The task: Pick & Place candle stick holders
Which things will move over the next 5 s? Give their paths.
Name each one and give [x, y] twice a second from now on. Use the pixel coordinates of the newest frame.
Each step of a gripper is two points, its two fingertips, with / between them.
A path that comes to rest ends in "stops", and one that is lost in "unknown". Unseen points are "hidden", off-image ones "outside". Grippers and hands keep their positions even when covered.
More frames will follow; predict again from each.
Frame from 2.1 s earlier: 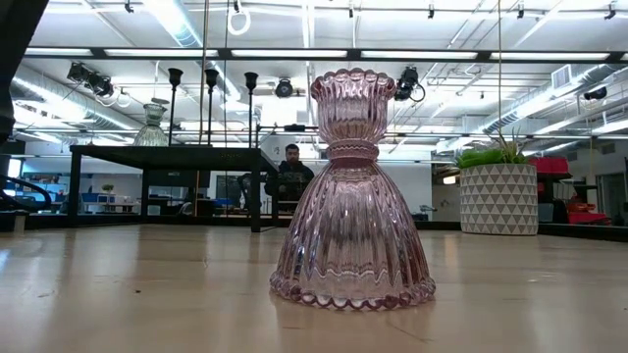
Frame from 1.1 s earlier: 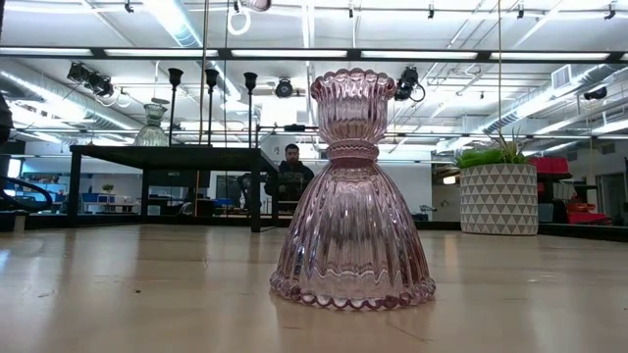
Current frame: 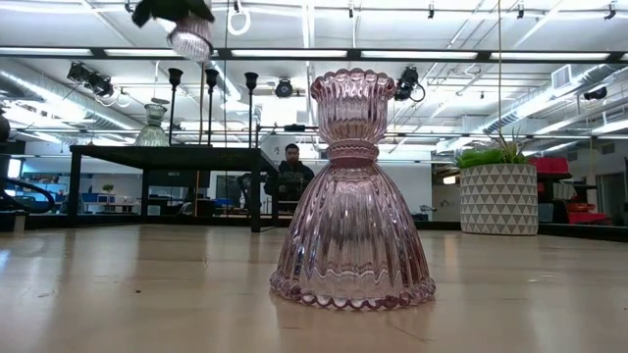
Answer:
pink glass candlestick holder: [191, 34] [190, 70] [189, 107] [187, 118] [187, 124] [187, 128] [190, 128] stops
robot's left gripper: [206, 27]/[212, 19] [199, 83]/[209, 80] [196, 104]/[206, 102] [194, 110]/[203, 108] [191, 118]/[201, 117] [194, 127]/[204, 127] [190, 130]/[211, 128] [201, 112]/[219, 106] [229, 55]/[240, 38] outside outside

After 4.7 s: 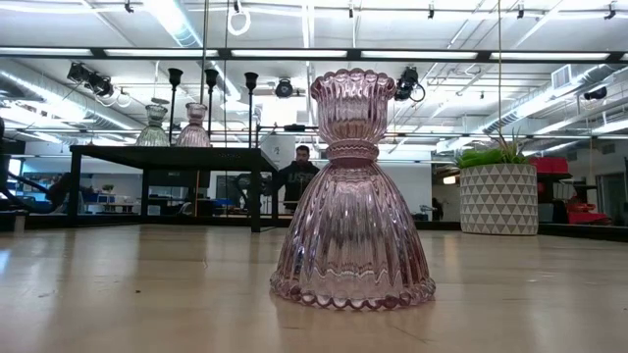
pink glass candlestick holder: [352, 191] [352, 191] [352, 191] [352, 191] [352, 191] [350, 191] [348, 190] [342, 182] [340, 177] [333, 114] [315, 20]
robot's right gripper: outside outside outside outside [446, 71]/[424, 124] [385, 118]/[374, 168] [337, 156]/[341, 195] [313, 158]/[327, 187] [315, 169]/[322, 179] [312, 108]/[319, 123] outside

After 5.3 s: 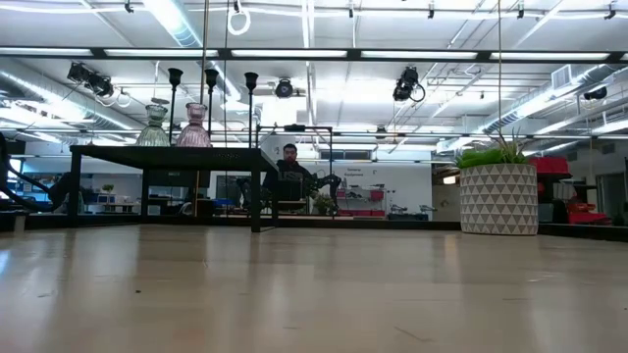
pink glass candlestick holder: hidden hidden hidden hidden hidden hidden hidden hidden [283, 12] [277, 49] [255, 101]
robot's right gripper: outside outside outside outside outside outside outside outside outside [273, 32]/[278, 40] [250, 84]/[255, 90]

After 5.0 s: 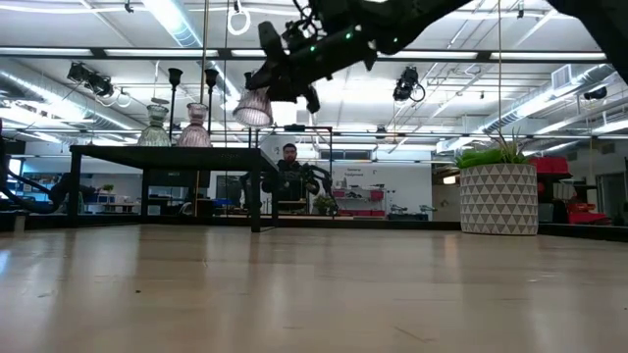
pink glass candlestick holder: [255, 101] [249, 113] [249, 123] [245, 128] [245, 126] [244, 122] [250, 124] [241, 127] stops
robot's right gripper: [250, 84]/[255, 90] [244, 94]/[250, 100] [241, 116]/[247, 121] [242, 118]/[248, 124] [240, 115]/[248, 122] [239, 105]/[247, 113] [238, 99]/[246, 108] [238, 95]/[248, 106] [239, 90]/[249, 102] [250, 49]/[259, 62] outside/[260, 12]

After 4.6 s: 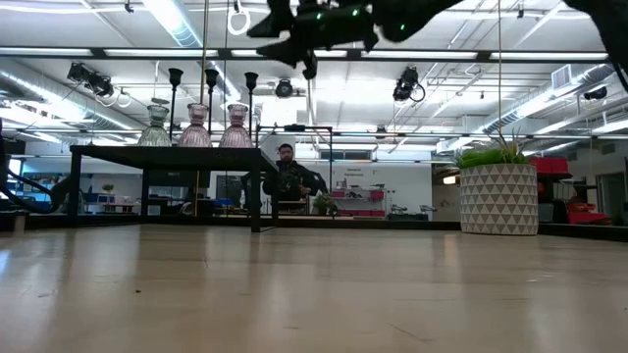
robot's left gripper: outside outside outside outside [189, 2]/outside [176, 108]/[180, 71] [175, 114]/[173, 73] [175, 100]/[170, 56] stops
robot's right gripper: [248, 37]/[257, 51] outside outside outside outside [452, 20]/[440, 44] [499, 114]/[487, 129] [500, 51]/[487, 71] stops

